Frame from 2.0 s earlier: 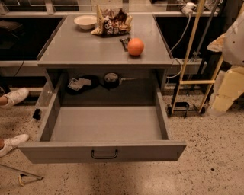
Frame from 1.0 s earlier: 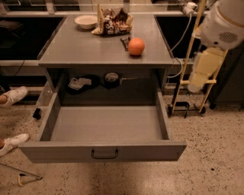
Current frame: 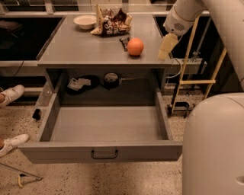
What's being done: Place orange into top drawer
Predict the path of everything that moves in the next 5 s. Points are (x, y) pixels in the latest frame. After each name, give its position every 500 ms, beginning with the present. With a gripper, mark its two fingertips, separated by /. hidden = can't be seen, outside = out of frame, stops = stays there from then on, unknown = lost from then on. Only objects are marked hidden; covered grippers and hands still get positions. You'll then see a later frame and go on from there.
robot gripper: (161, 60)/(165, 26) (159, 61)/(164, 26) (149, 60)/(153, 27) (140, 61)/(145, 28) (141, 62)/(146, 30) (141, 65)/(145, 32) (138, 63)/(142, 29) (135, 56)/(141, 20) (135, 56)/(141, 21) (134, 58)/(139, 24) (132, 60)/(138, 27)

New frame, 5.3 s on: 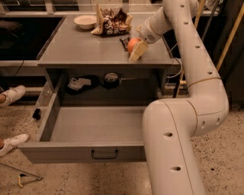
orange: (136, 47) (136, 47) (136, 47) (135, 47) (135, 48) (134, 48) (128, 47) (124, 43) (136, 26) (139, 20) (149, 23)
robot gripper: (132, 61)/(137, 29) (130, 57)/(134, 36) (130, 53)/(132, 40) (129, 53)/(132, 40) (128, 53)/(131, 40) (128, 53)/(131, 40) (122, 53)/(125, 39) (116, 48)/(119, 35) (126, 29)/(130, 16) (127, 24)/(132, 11) (136, 28)/(142, 14)

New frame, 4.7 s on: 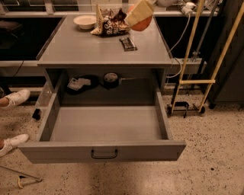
orange: (140, 18) (153, 26) (167, 34) (173, 67) (167, 88) (158, 93) (140, 104) (131, 112) stops
robot gripper: (127, 22)/(132, 9) (141, 31)/(147, 16) (154, 40)/(162, 24) (161, 73)/(169, 58) (157, 93)/(164, 79) (149, 100)/(155, 84) (134, 111)/(136, 96) (125, 118)/(126, 104) stops

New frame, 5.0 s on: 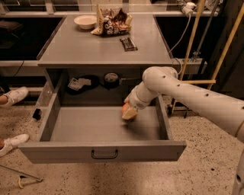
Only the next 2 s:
robot gripper: (124, 117)/(125, 102) (126, 124)/(128, 96) (127, 124)/(132, 91) (130, 122)/(142, 86) (136, 119)/(156, 78)

